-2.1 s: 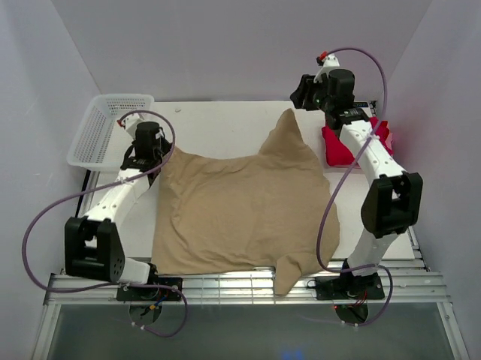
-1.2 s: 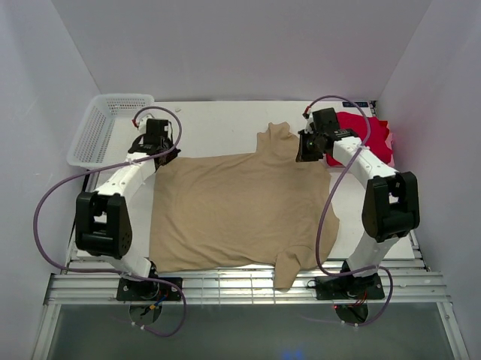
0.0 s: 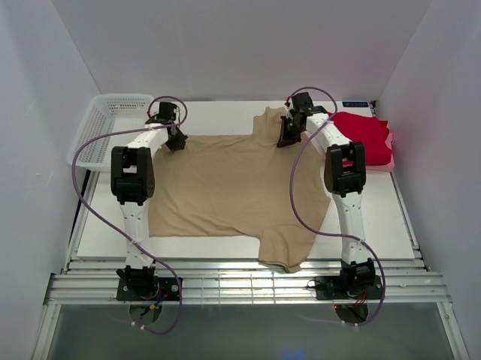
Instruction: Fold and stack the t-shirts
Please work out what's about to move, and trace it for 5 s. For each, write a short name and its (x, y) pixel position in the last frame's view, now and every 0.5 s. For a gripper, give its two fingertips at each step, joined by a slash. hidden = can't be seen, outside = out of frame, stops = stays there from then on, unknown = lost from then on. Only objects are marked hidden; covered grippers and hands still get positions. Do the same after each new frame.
tan t-shirt: (242, 185) (243, 175) (243, 175) (242, 175) (242, 175) (245, 171) stops
robot's left gripper: (183, 148)/(183, 148) (187, 133)/(187, 133) (182, 120)/(182, 120) (176, 168)/(176, 168) (172, 173)/(172, 173) (171, 180)/(171, 180) (163, 179)/(163, 179) (156, 226)/(157, 225) (151, 218)/(157, 214) stops
robot's right gripper: (279, 146)/(279, 146) (290, 125)/(292, 126) (306, 95)/(306, 95) (303, 157)/(303, 157) (302, 169)/(302, 169) (304, 158)/(304, 158) (304, 153)/(308, 153) (290, 177)/(298, 176) (296, 206)/(308, 205) (294, 214)/(306, 213) (293, 218)/(305, 218)

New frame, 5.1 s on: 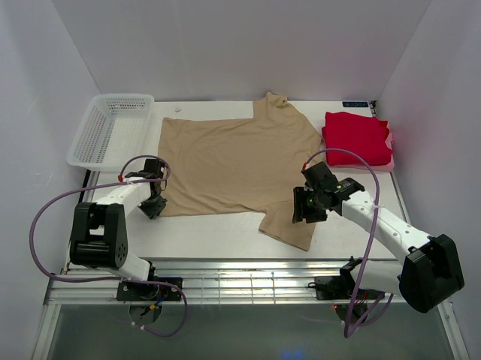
tan t-shirt: (246, 167) (246, 167) (246, 167) (245, 165) (245, 161) (244, 154) (244, 150) (244, 146) stops
robot's left gripper: (153, 218)/(156, 214) (155, 214)/(155, 214) (155, 214)/(155, 214) (154, 210)/(154, 210) (154, 191)/(154, 191) (154, 176)/(154, 176) (156, 161)/(156, 161) (161, 162)/(161, 162) (152, 142)/(158, 137) (194, 158)/(194, 158) (185, 169)/(185, 169)
robot's right gripper: (293, 221)/(306, 221) (299, 244)/(312, 244) (302, 248)/(307, 248) (301, 218)/(301, 218) (303, 194)/(303, 194) (306, 153)/(306, 153) (310, 133)/(310, 133) (313, 138)/(313, 138) (306, 133)/(323, 132) (301, 157)/(301, 157) (296, 172)/(296, 172)

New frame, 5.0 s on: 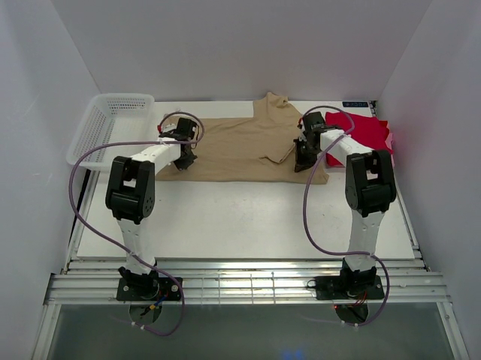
tan t-shirt: (243, 146) (241, 151) (238, 171) (238, 175) stops
robot's left gripper: (185, 167)/(185, 167) (181, 179)/(181, 179) (174, 201)/(174, 201) (192, 188)/(192, 188) (206, 196)/(206, 196) (205, 193)/(205, 193) (204, 193)/(204, 193) (201, 194)/(201, 194) (200, 197)/(200, 197) (196, 197)/(196, 197) (161, 149)/(169, 145)
robot's right gripper: (296, 171)/(296, 171) (297, 180)/(297, 180) (301, 209)/(301, 209) (288, 186)/(296, 186) (274, 185)/(283, 184) (268, 189)/(277, 188) (269, 193)/(277, 192) (275, 194)/(275, 194) (265, 165)/(268, 164) (269, 166)/(279, 163) (274, 137)/(285, 135)

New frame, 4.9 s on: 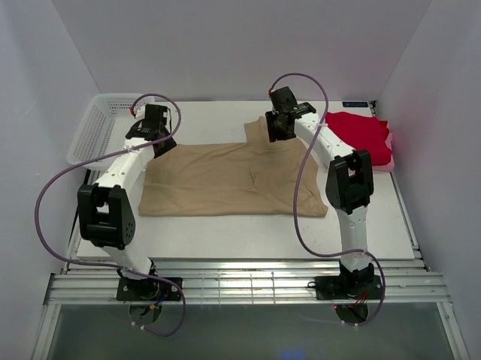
robot's left gripper: (162, 152)/(170, 147) (154, 156)/(161, 152) (153, 150)/(160, 146) (149, 149)/(156, 145) (151, 144)/(157, 140) (153, 139)/(159, 135) (155, 139)/(161, 135) (160, 149)/(166, 145) (160, 150)/(166, 146) (157, 147)/(158, 146) (158, 146)/(160, 145)
robot's right gripper: (274, 140)/(284, 139) (281, 129)/(292, 129) (274, 124)/(286, 124) (275, 120)/(279, 121) (275, 123)/(277, 123) (274, 123)/(276, 123) (274, 125)/(275, 125) (273, 126)/(275, 126) (273, 128)/(275, 128) (272, 129)/(272, 129) (270, 131)/(270, 131)

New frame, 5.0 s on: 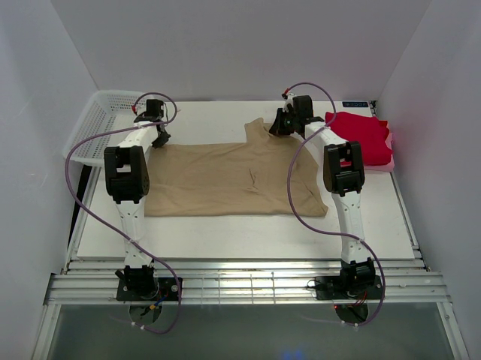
tan t-shirt: (238, 175) (238, 175) (235, 181) (234, 186) (234, 191) stops
robot's left gripper: (159, 146)/(160, 145) (159, 147)/(159, 147) (152, 157)/(152, 157) (148, 165)/(148, 165) (149, 179)/(149, 179) (142, 200)/(149, 195) (145, 180)/(151, 176) (150, 181)/(155, 178) stops
robot's right gripper: (270, 131)/(270, 131) (272, 123)/(272, 123) (277, 133)/(277, 133) (284, 152)/(284, 152) (290, 171)/(290, 171) (293, 194)/(304, 192) (281, 165)/(291, 164) (268, 159)/(277, 158) (266, 165)/(270, 165) (268, 169)/(270, 169) (269, 184)/(269, 184)

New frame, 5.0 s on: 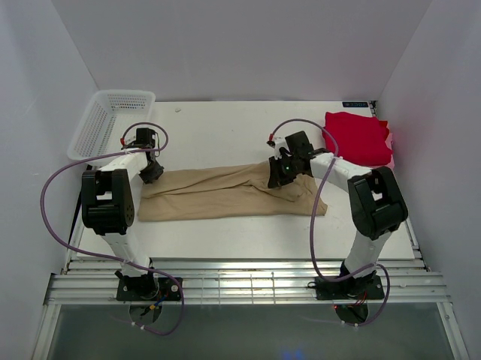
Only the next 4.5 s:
robot's right gripper: (269, 185)/(269, 185) (270, 207)/(272, 207) (267, 198)/(275, 195) (269, 200)/(272, 199) (258, 208)/(261, 207) (250, 203)/(252, 201) (268, 190)/(269, 190) (276, 208)/(277, 207) (288, 189)/(295, 188) (301, 197)/(310, 195)

